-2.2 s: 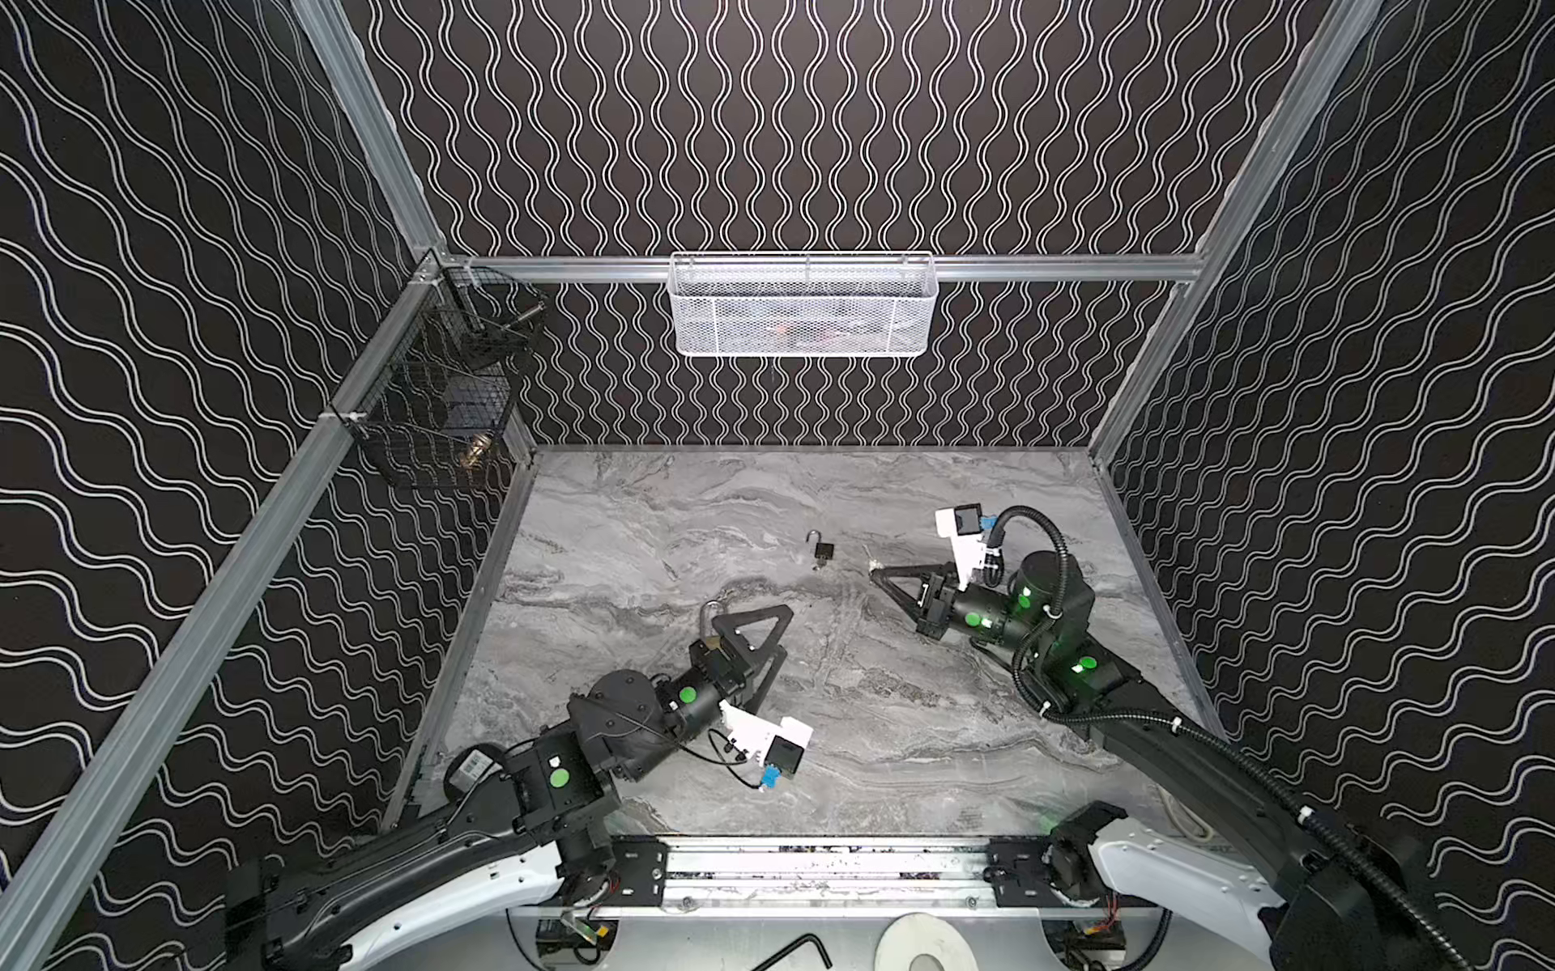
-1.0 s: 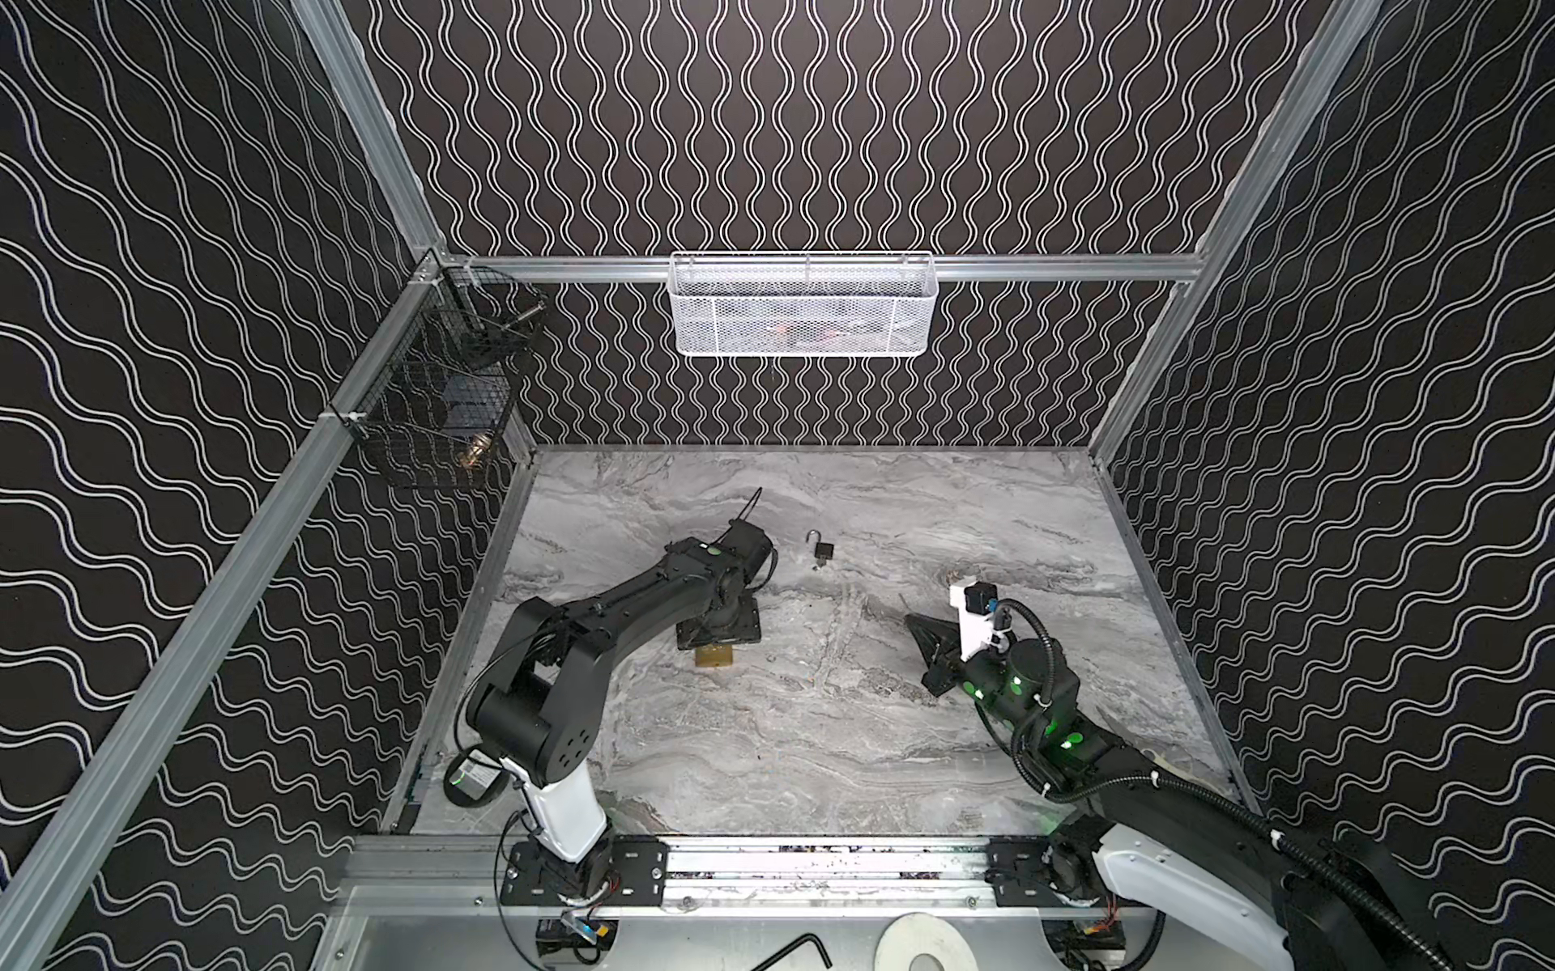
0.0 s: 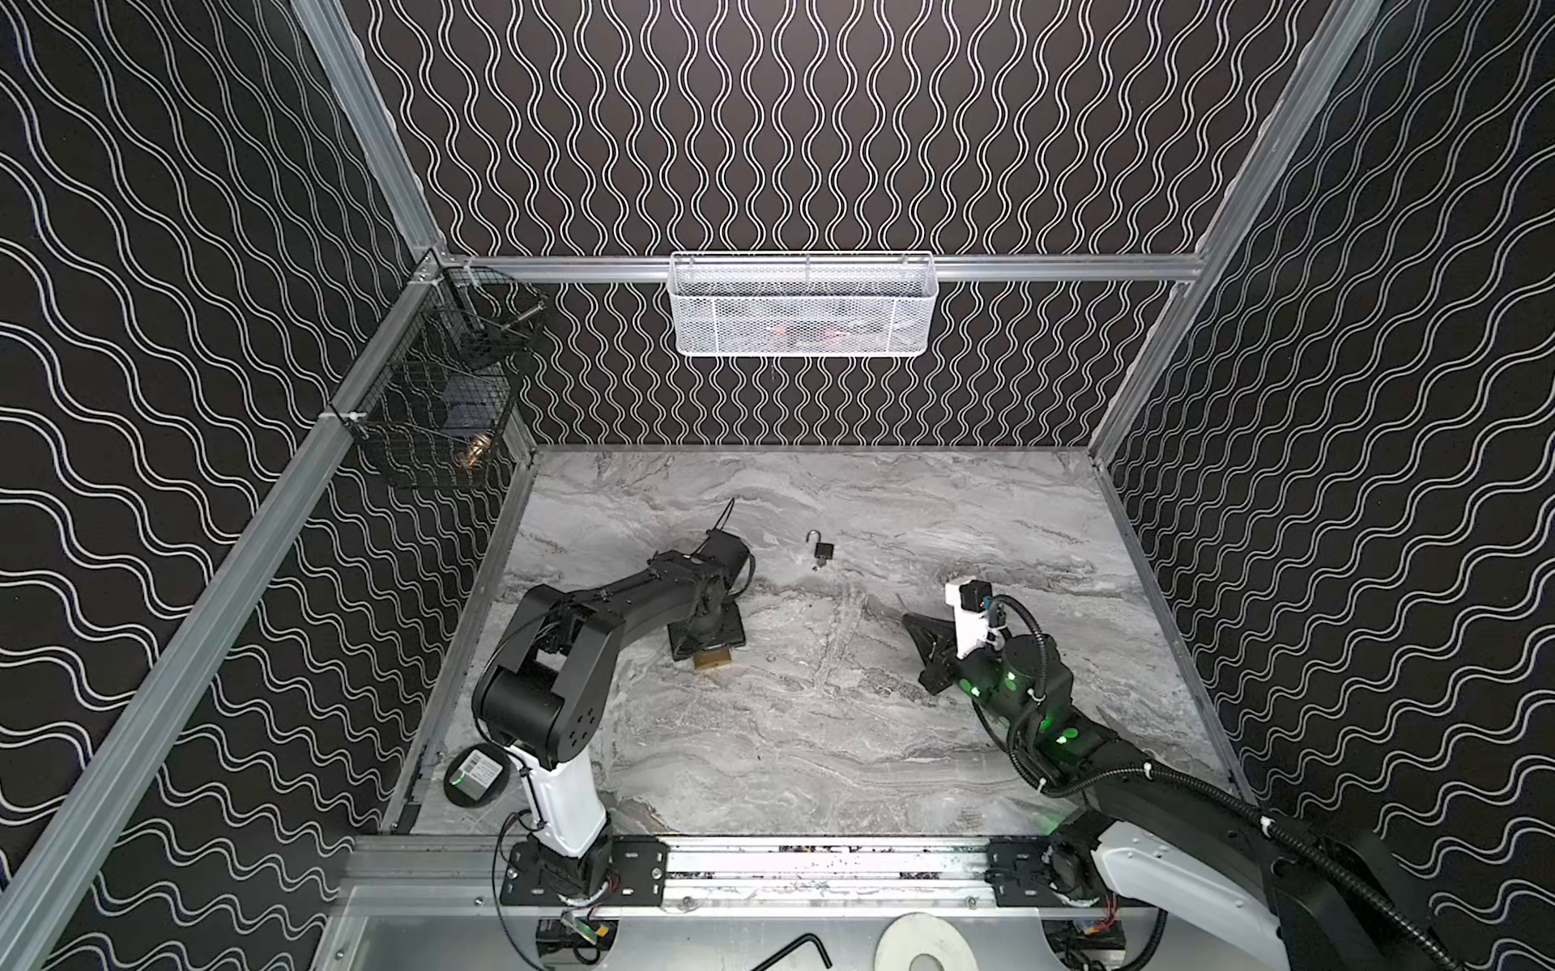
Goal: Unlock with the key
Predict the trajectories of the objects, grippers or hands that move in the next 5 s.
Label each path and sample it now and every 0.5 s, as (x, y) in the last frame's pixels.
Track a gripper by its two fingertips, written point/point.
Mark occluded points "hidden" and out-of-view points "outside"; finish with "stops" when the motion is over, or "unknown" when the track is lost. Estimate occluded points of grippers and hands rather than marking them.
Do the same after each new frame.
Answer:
brass padlock with long shackle: (709, 643) (715, 639) (742, 620) (773, 596) (781, 587) (779, 579) (776, 572) (781, 573) (792, 577) stops
small silver key: (904, 609) (904, 609) (874, 616) (836, 623) stops
robot's left gripper: (693, 653)/(730, 644) (702, 650)/(731, 641) (727, 631)/(753, 617) (768, 605)/(791, 589) (782, 596)/(803, 579) (784, 593)/(805, 575) (776, 589)/(797, 571) (785, 596)/(807, 579) (792, 594)/(813, 577) stops
robot's right gripper: (906, 618)/(907, 617) (906, 617)/(907, 617) (867, 629)/(868, 629) (840, 630)/(840, 630) stops

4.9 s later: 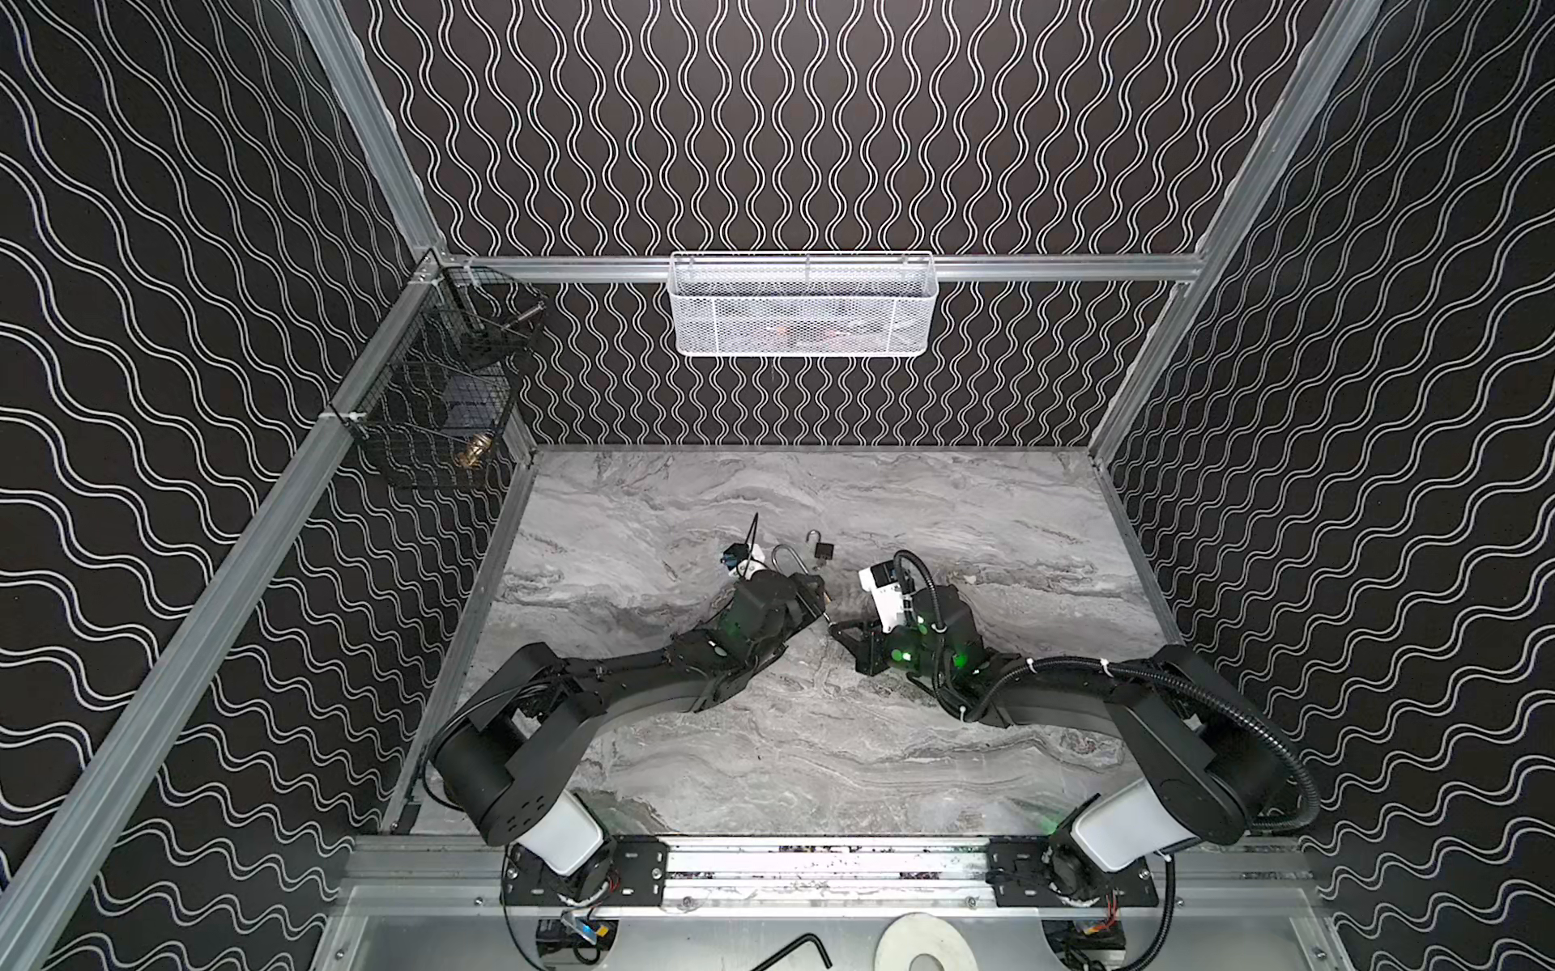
brass padlock with long shackle: (799, 575) (807, 583) (819, 585) (827, 588) (838, 592) (843, 595) (848, 597) (843, 602) (836, 602) (819, 587) (816, 587)
small silver key: (826, 621) (831, 624) (843, 626) (851, 629) (863, 631) (867, 634) (872, 634) (865, 638) hidden (835, 613) (833, 614)
robot's left gripper: (799, 597)/(820, 581) (805, 601)/(827, 587) (818, 605)/(840, 592) (826, 608)/(847, 596) (839, 612)/(861, 600) (845, 614)/(867, 602) (853, 615)/(874, 603) (845, 621)/(866, 609) (845, 621)/(865, 609) (833, 608)/(842, 603) (763, 601)/(790, 590)
robot's right gripper: (832, 628)/(833, 628) (835, 630)/(836, 630) (847, 633)/(847, 633) (854, 634)/(854, 634) (870, 634)/(870, 634) (872, 636)/(872, 636) (875, 633)/(876, 633) (869, 638)/(869, 638) (865, 630)/(880, 626) (862, 612)/(881, 607) (818, 586)/(856, 576)

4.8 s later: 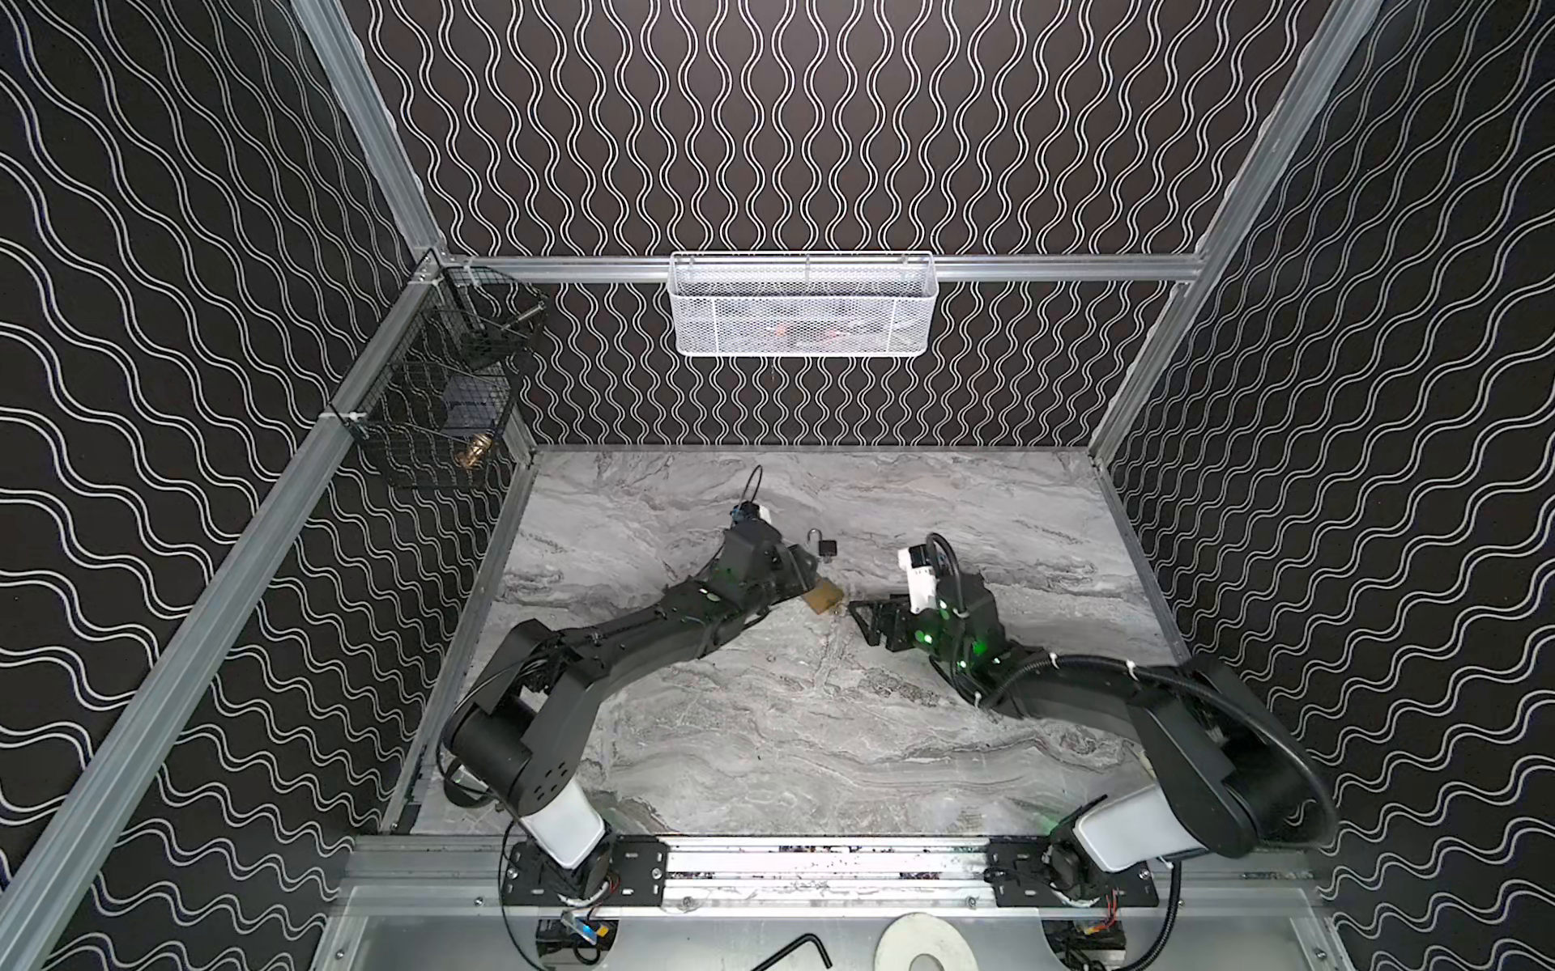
brass padlock with long shackle: (816, 587) (816, 587) (815, 592) (812, 595) (818, 598) (826, 601) (833, 578) (841, 539) (842, 536) stops
small silver key: (833, 614) hidden hidden hidden hidden (845, 631) (848, 612) (853, 580) (854, 577) stops
robot's left gripper: (790, 570)/(816, 560) (714, 588)/(745, 570) (676, 609)/(704, 583) (684, 605)/(709, 579) (698, 585)/(719, 567) (737, 572)/(758, 570) (776, 576)/(791, 580) (822, 557)/(832, 570) (838, 550)/(844, 558) (843, 540)/(844, 542) (855, 536)/(857, 540)
robot's right gripper: (852, 606)/(889, 597) (797, 611)/(837, 588) (800, 601)/(828, 583) (810, 614)/(835, 596) (832, 596)/(838, 593) (829, 619)/(833, 616) (845, 596)/(849, 596) (853, 560)/(856, 559) (851, 559)/(853, 559) (858, 550)/(860, 549) (857, 547)/(859, 547)

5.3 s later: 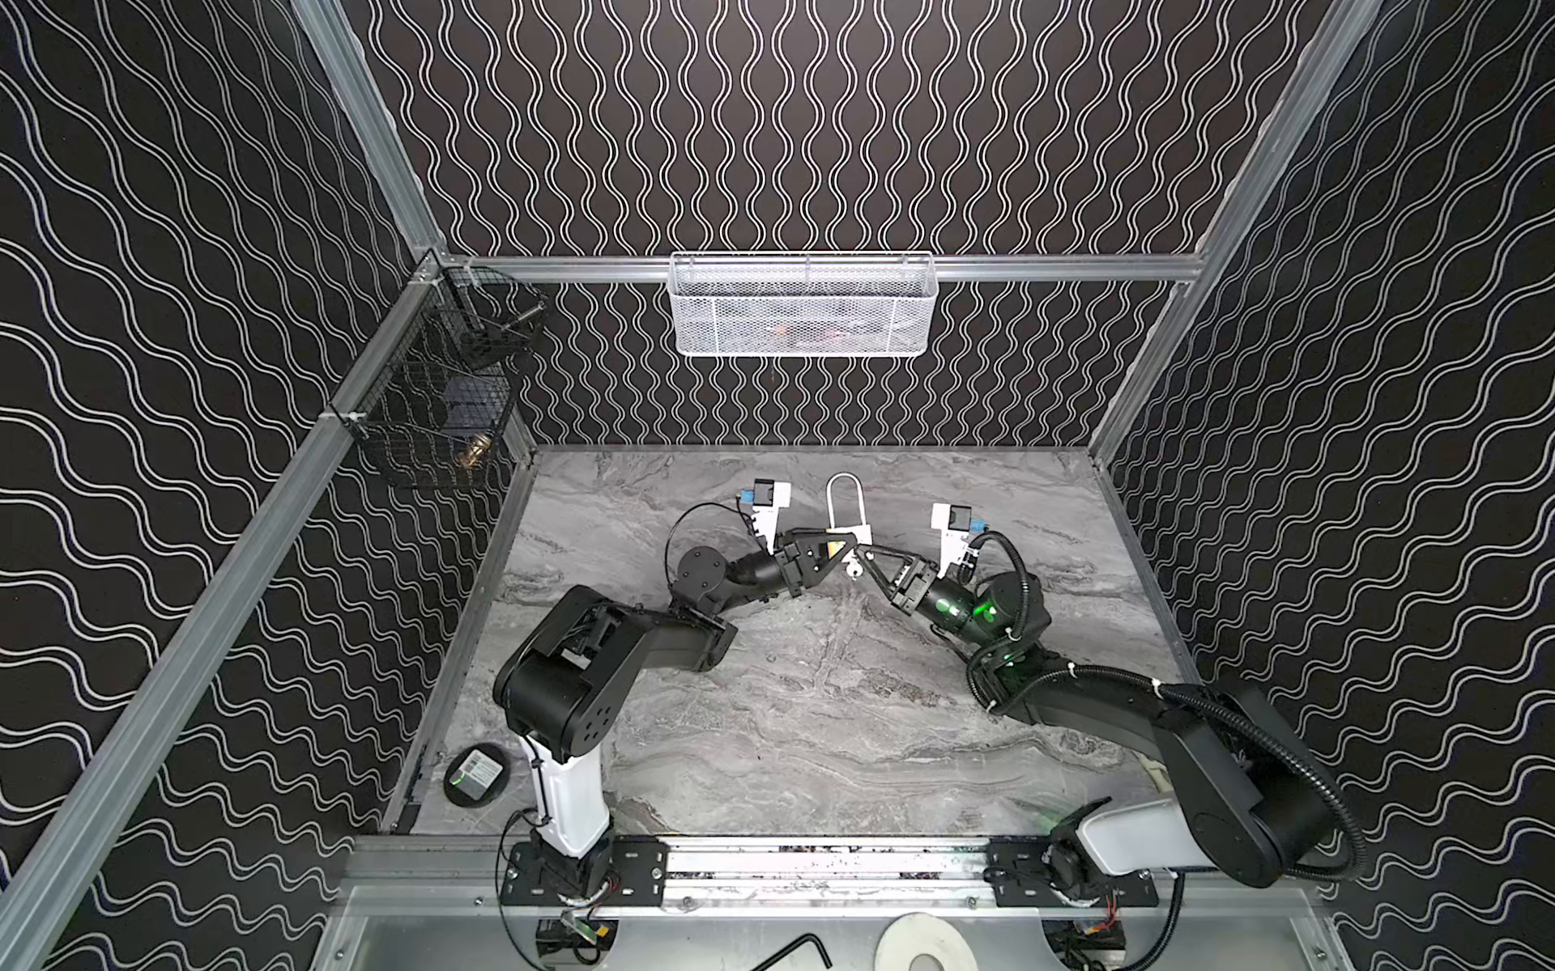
brass padlock with long shackle: (848, 522) (819, 541) (804, 575) (799, 575) (792, 566) (807, 576) (828, 609) (836, 615) (838, 609) (840, 600) (845, 592)
small silver key: (853, 566) (826, 585) (814, 617) (807, 617) (802, 609) (811, 620) (820, 655) (827, 661) (831, 653) (828, 644) (830, 636)
robot's left gripper: (854, 538)/(856, 541) (819, 554)/(822, 554) (807, 585)/(813, 585) (803, 585)/(810, 584) (802, 582)/(808, 581) (808, 582)/(815, 583) (827, 624)/(833, 629) (839, 627)/(843, 632) (839, 618)/(846, 624) (809, 603)/(816, 608) (840, 606)/(844, 611)
robot's right gripper: (858, 548)/(859, 548) (864, 573)/(891, 565) (824, 626)/(851, 611) (806, 625)/(824, 615) (807, 613)/(807, 613) (831, 614)/(865, 599) (839, 581)/(859, 553) (839, 577)/(846, 560) (843, 554)/(847, 551) (875, 570)/(899, 560) (884, 577)/(896, 566)

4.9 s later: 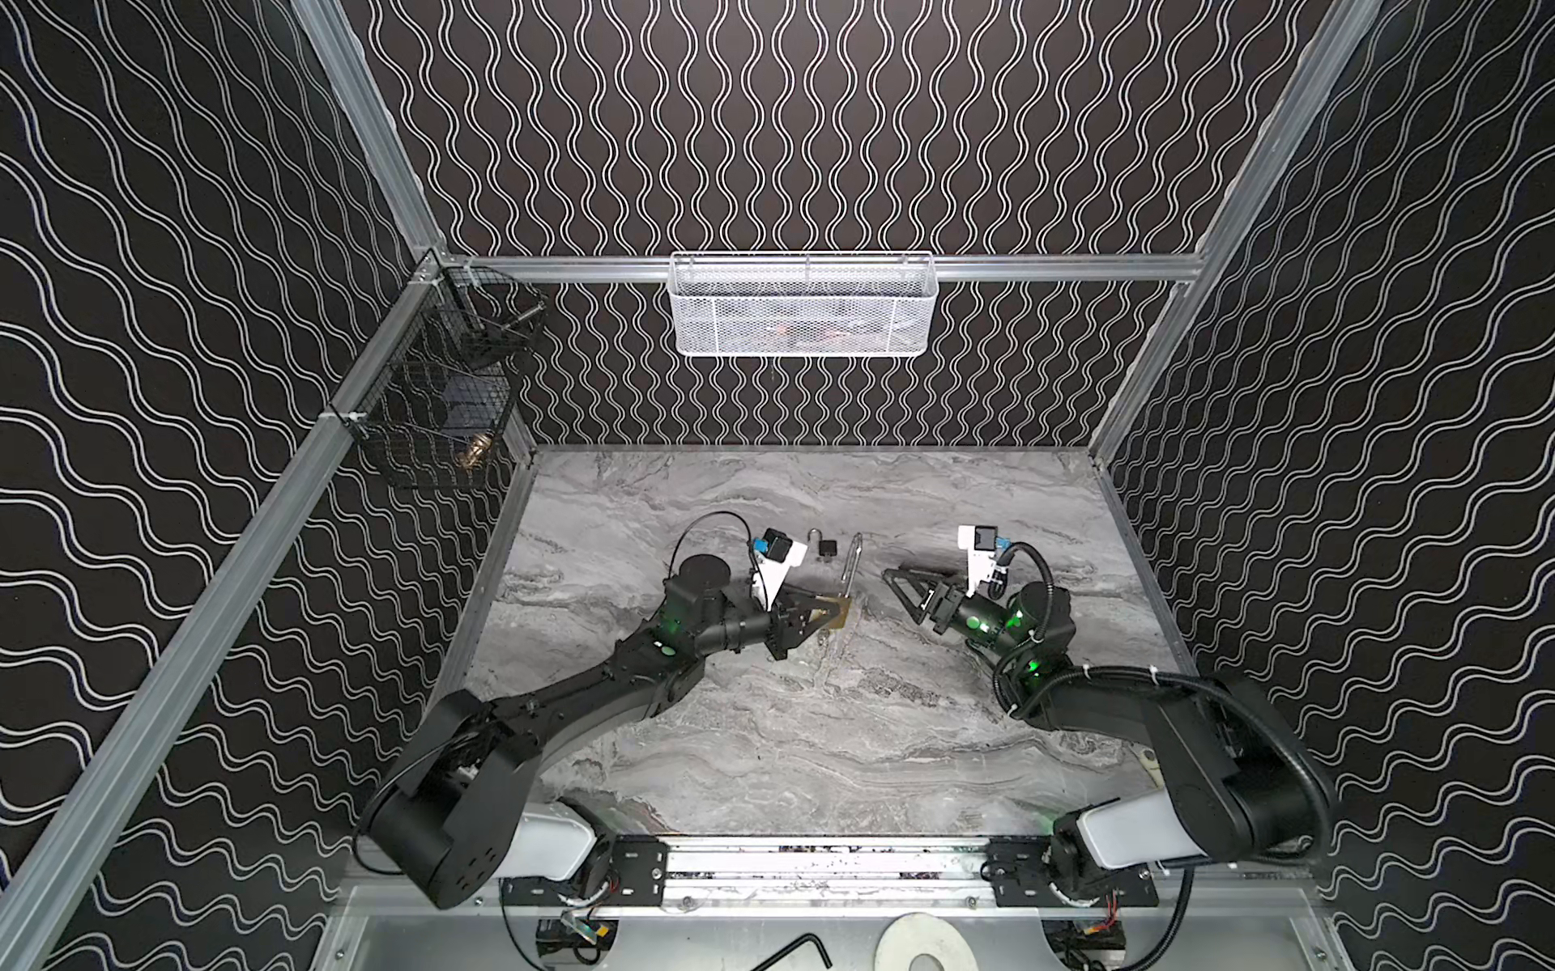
brass padlock with long shackle: (841, 592) (863, 592) (877, 590) (832, 573) (779, 545) (773, 549) (764, 550) stops
small silver key: (826, 636) (848, 638) (860, 634) (816, 611) (775, 578) (771, 578) (760, 580) stops
robot's left gripper: (833, 604)/(837, 608) (857, 602)/(860, 607) (871, 600)/(875, 606) (825, 572)/(833, 577) (776, 548)/(783, 548) (771, 551)/(776, 549) (758, 551)/(763, 549) (750, 553)/(757, 550) (734, 556)/(756, 548) (680, 533)/(731, 531) (583, 616)/(643, 616)
robot's right gripper: (886, 574)/(901, 565) (883, 573)/(895, 560) (888, 559)/(912, 552) (899, 564)/(933, 566) (885, 591)/(917, 570) (881, 584)/(925, 565) (883, 583)/(928, 564) (882, 583)/(928, 564) (883, 583)/(929, 565) (907, 576)/(956, 566) (1046, 585)/(1112, 610)

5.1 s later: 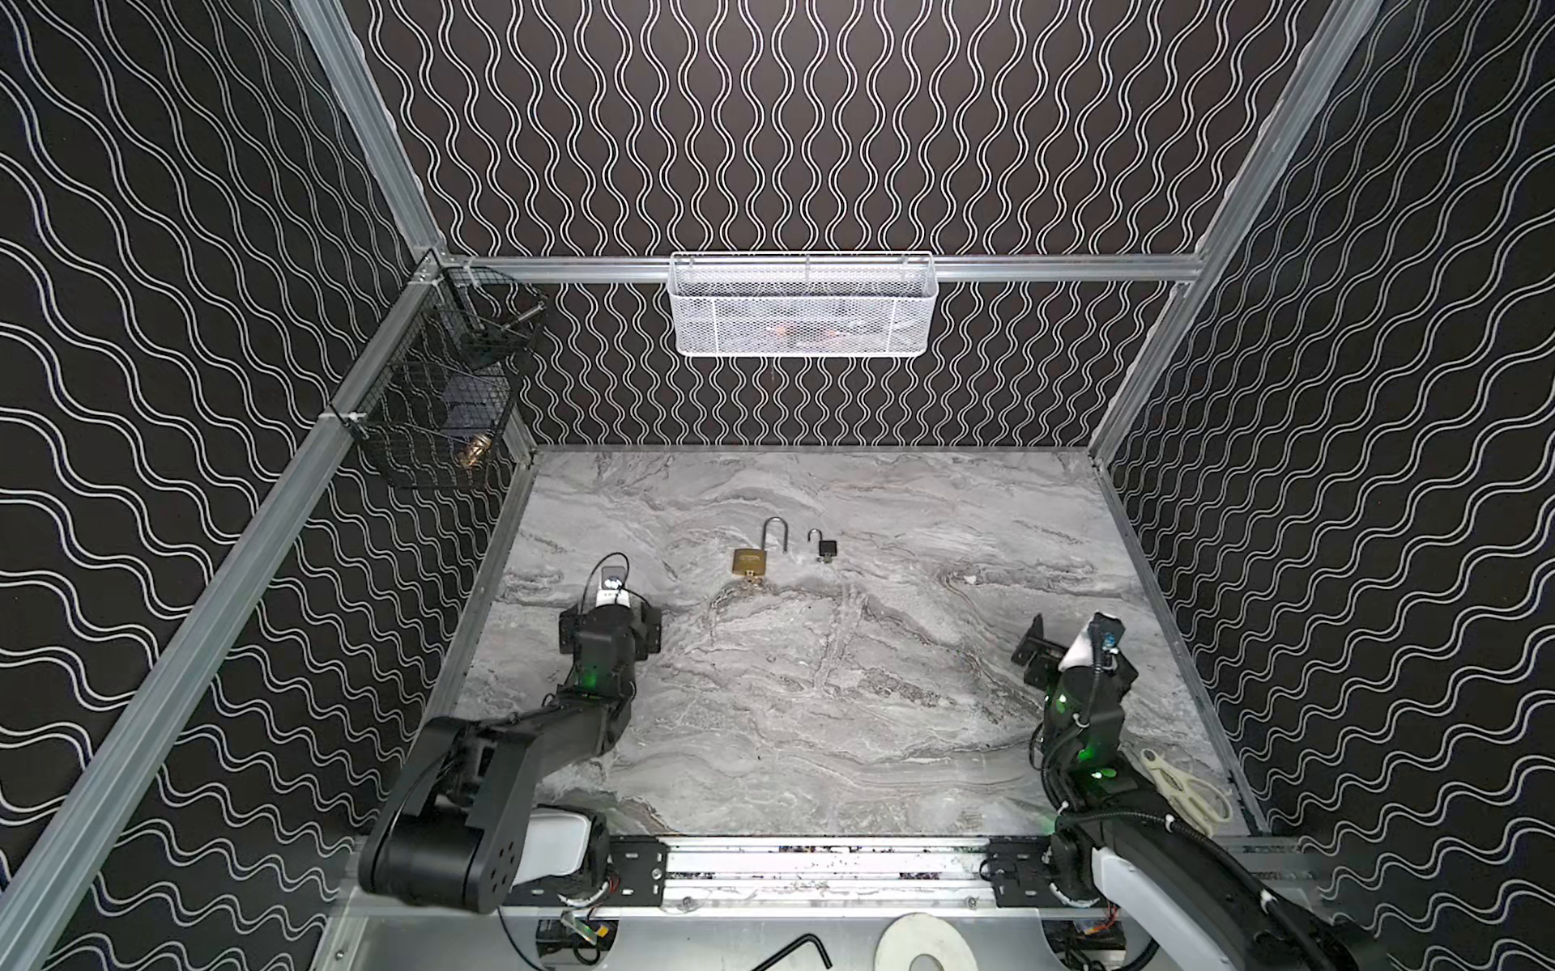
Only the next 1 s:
robot's left gripper: (580, 609)/(641, 607) (582, 622)/(639, 615) (603, 580)/(659, 583)
robot's right gripper: (1040, 616)/(1107, 638) (1036, 603)/(1098, 618) (1005, 573)/(1064, 576)

